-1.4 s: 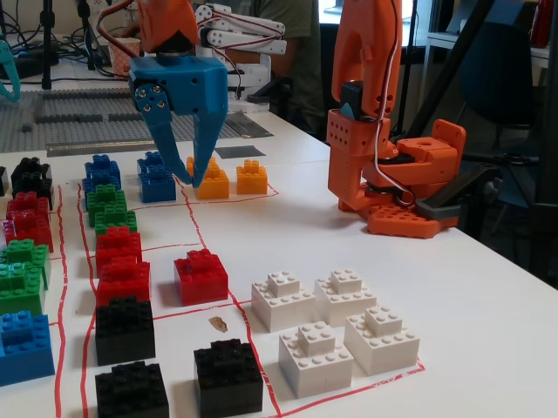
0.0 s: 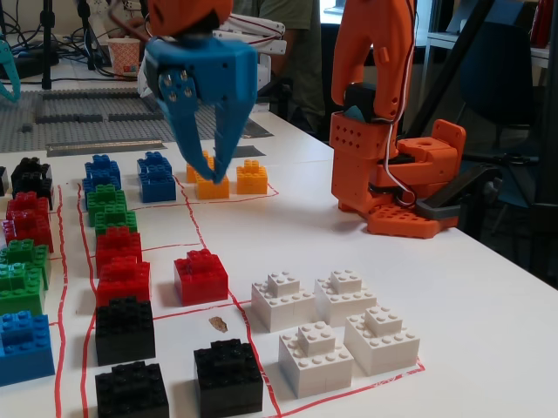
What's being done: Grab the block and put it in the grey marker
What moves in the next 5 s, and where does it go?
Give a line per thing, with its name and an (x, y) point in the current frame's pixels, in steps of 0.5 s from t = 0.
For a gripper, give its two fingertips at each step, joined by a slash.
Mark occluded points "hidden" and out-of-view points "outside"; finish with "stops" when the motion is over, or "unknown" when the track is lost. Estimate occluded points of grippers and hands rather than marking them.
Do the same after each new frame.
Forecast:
black toy block: (228, 378) (228, 378) (228, 378) (228, 378) (228, 378) (228, 378) (227, 378) (227, 379) (236, 364) (248, 347) (219, 259)
gripper: (213, 187)/(213, 187) (247, 198)/(247, 198) (346, 249)/(339, 249) (324, 297)/(288, 298) (268, 315)/(221, 317) (270, 347)/(218, 355) (262, 364)/(207, 374) (256, 381)/(200, 392) (245, 401)/(205, 409) (260, 367)/(225, 375) (241, 249)/(210, 254)

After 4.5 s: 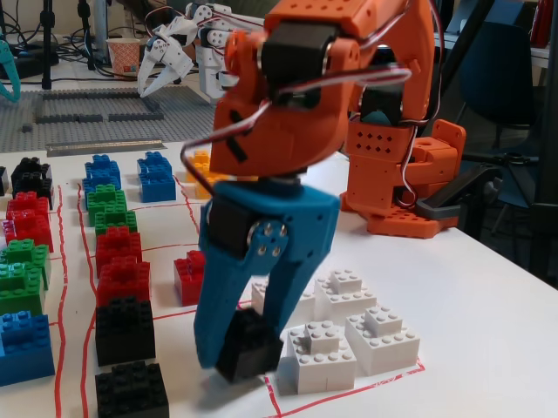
black toy block: (248, 347) (219, 259) (190, 170) (177, 109) (205, 110) (233, 127) (235, 138) stops
gripper: (260, 367)/(225, 375) (241, 249)/(210, 254) (179, 157)/(151, 157) (194, 131)/(171, 131) (218, 118)/(198, 117) (244, 126)/(227, 126) (247, 141)/(230, 141) (254, 142)/(224, 144) (258, 120)/(225, 123) (223, 124)/(214, 125) (198, 151)/(198, 151)

